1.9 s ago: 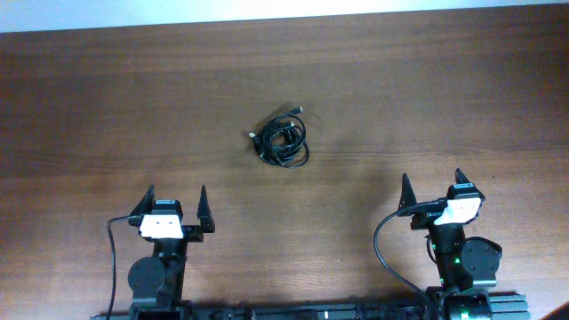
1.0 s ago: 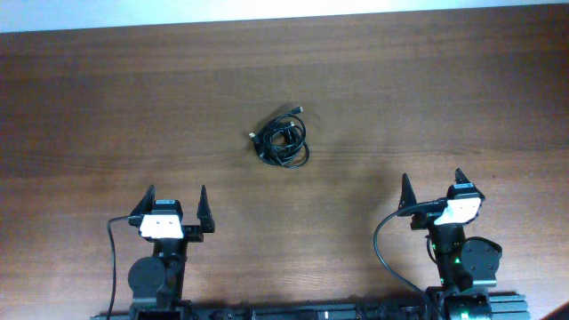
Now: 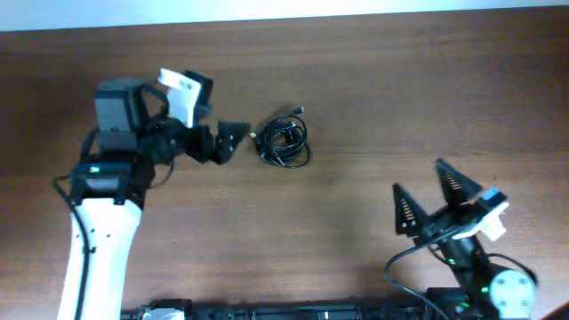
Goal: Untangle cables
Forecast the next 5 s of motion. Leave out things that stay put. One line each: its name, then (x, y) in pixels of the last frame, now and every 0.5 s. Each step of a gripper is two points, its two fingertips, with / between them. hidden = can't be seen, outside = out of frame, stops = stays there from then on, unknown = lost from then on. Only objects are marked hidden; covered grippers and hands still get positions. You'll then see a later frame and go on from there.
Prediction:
short thick black cable: (279, 139) (279, 139) (279, 139) (279, 139) (279, 139) (269, 120) (265, 126) (262, 127) (260, 116) (271, 93) (265, 81)
long thick black cable: (281, 140) (281, 140) (281, 140) (281, 140) (282, 142) (271, 129) (266, 136) (265, 140) (267, 140) (281, 122) (276, 142)
thin black cable: (284, 140) (284, 140) (284, 140) (284, 140) (284, 140) (271, 126) (267, 132) (264, 134) (255, 126) (252, 109) (247, 116)
robot's left gripper: (215, 112)/(249, 130) (175, 88)/(219, 91) (233, 135)/(269, 132) (184, 136)/(222, 123) (185, 135)/(223, 122) (198, 134)/(236, 123) (248, 112)/(262, 110) (251, 118)/(255, 118) (249, 84)/(249, 84) outside outside
robot's right gripper: (395, 182)/(432, 161) (345, 123)/(379, 123) (293, 134)/(317, 142) (284, 135)/(304, 142) (287, 140)/(297, 145) (290, 104)/(291, 104) (274, 107)/(274, 107) (277, 98)/(277, 98) (301, 99)/(323, 101) (317, 104)/(345, 109) (285, 99)/(309, 95)

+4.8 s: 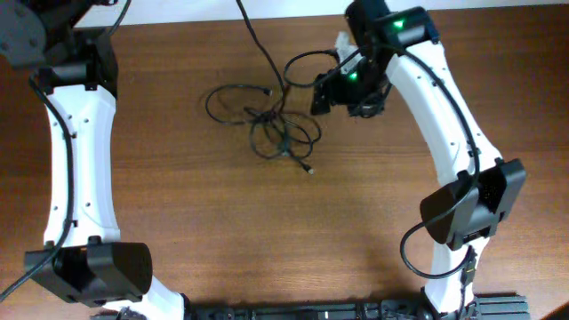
short thick black cable: (271, 84) (256, 77) (263, 76) (275, 77) (289, 102) (280, 127) (277, 125) (270, 114) (287, 103) (304, 93) (281, 112)
long thick black cable: (284, 136) (264, 150) (261, 153) (262, 153) (264, 155) (269, 156) (269, 156) (270, 157) (279, 159) (288, 162) (288, 162)
thin black cable: (249, 114) (243, 119) (243, 120) (244, 120) (244, 120) (244, 120) (244, 120) (247, 121) (261, 123) (276, 126) (284, 122)
robot's left gripper: outside outside outside (173, 22)/outside (182, 44)/outside (187, 77)/(208, 34) (147, 100)/(186, 70) (188, 93)/(223, 64) (224, 74)/(240, 38) (208, 71)/(219, 33) (204, 71)/(216, 33)
robot's right gripper: (312, 112)/(346, 113) (261, 66)/(281, 43) (236, 57)/(237, 55) outside outside (332, 48)/(368, 51) (286, 96)/(317, 89) (281, 43)/(282, 43) outside (284, 7)/(284, 7) (237, 52)/(237, 52)

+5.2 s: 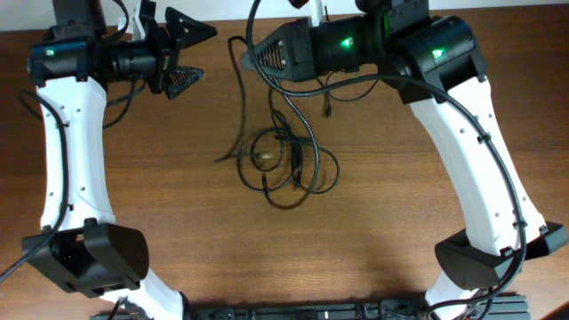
short thick black cable: (271, 124) (249, 111) (233, 111) (225, 95) (206, 23) (169, 28) (115, 56) (68, 82) (73, 63) (76, 60) (80, 61)
robot's left gripper: (203, 72)/(215, 33) (213, 65)/(201, 19) (200, 55)/(192, 28) (196, 42)/(196, 42) outside (132, 30)/(132, 30) outside (84, 45)/(84, 45) (75, 48)/(119, 39) (51, 114)/(86, 96) (59, 100)/(74, 92)
robot's right gripper: (244, 64)/(244, 64) (217, 61)/(217, 61) (200, 63)/(200, 63) (198, 71)/(198, 71) (252, 75)/(297, 67) (359, 49)/(404, 59) stops

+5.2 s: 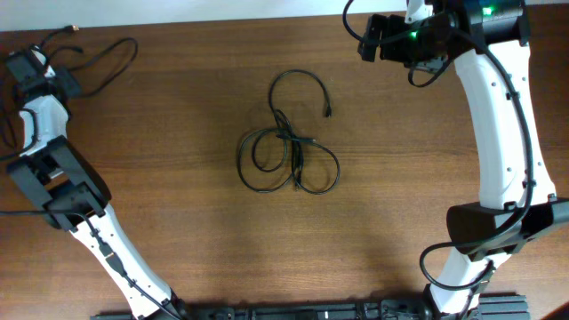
long thick black cable: (288, 162) (288, 162) (288, 162) (281, 147) (269, 84) (222, 82) (197, 89) (203, 75) (201, 68) (153, 92) (213, 106)
thin black cable: (289, 120) (289, 120) (289, 120) (284, 114) (269, 93) (250, 106) (244, 114) stops
robot's left gripper: (60, 86)/(60, 86) (57, 50)/(87, 34) (264, 113)/(296, 108) (286, 110)/(286, 110) (259, 10)/(259, 10) outside (133, 6)/(133, 6) (168, 6)/(168, 6) (171, 5)/(171, 5) (84, 13)/(84, 13) (182, 27)/(182, 27)
robot's right gripper: (360, 49)/(406, 59) (360, 49)/(406, 59) (360, 49)/(406, 59) (360, 49)/(406, 59) (307, 74)/(344, 76) (248, 90)/(288, 89) (269, 67)/(298, 80) (238, 78)/(267, 88) (257, 39)/(296, 60) (280, 78)/(317, 90) (229, 88)/(251, 61)

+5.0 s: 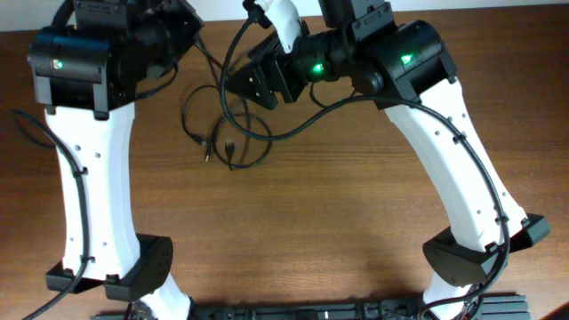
long thick black cable: (218, 107) (233, 111) (236, 98) (242, 86) (242, 86) (244, 85) (251, 89) (259, 94) (263, 98) (265, 102) (241, 100)
robot's left gripper: (187, 27)/(187, 27) (223, 24)/(223, 24) (167, 44)/outside (178, 75)/(184, 17) (234, 75)/(238, 18) (242, 62)/(236, 2) (240, 51)/(239, 26) (240, 51)/(238, 21) (262, 50)/(260, 19) (261, 41)/(261, 33) (240, 48)/(240, 48)
robot's right gripper: (228, 86)/(249, 60) (240, 74)/(244, 70) (241, 52)/(241, 52) (238, 3)/(238, 3) outside outside outside outside outside outside (273, 3)/(273, 3)

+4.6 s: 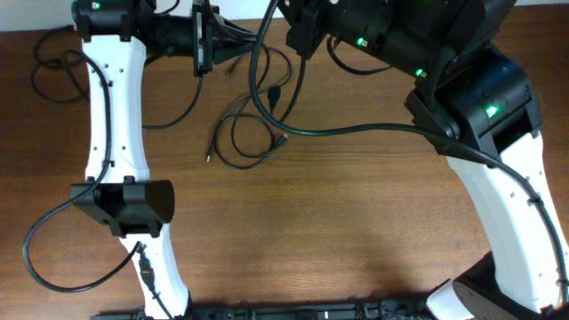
long thick black cable: (265, 102) (236, 100) (206, 98) (107, 118) (63, 128) (64, 133) (71, 156) (69, 156) (68, 153) (76, 142) (76, 142)
thin black cable: (244, 114) (236, 119) (228, 124) (231, 128) stops
robot's left gripper: (260, 43)/(260, 35) (234, 46)/(234, 46) outside outside outside (60, 146)/(60, 146) (72, 178)/(94, 155) (83, 153)/(110, 127) (112, 134)/(112, 134) (76, 134)/(115, 112) outside/(2, 162)
robot's right gripper: outside (308, 38)/(316, 34) (326, 109)/(371, 97) (321, 115)/(367, 103) (316, 112)/(361, 100) (315, 110)/(360, 98) (315, 110)/(360, 98) (312, 106)/(356, 94) stops

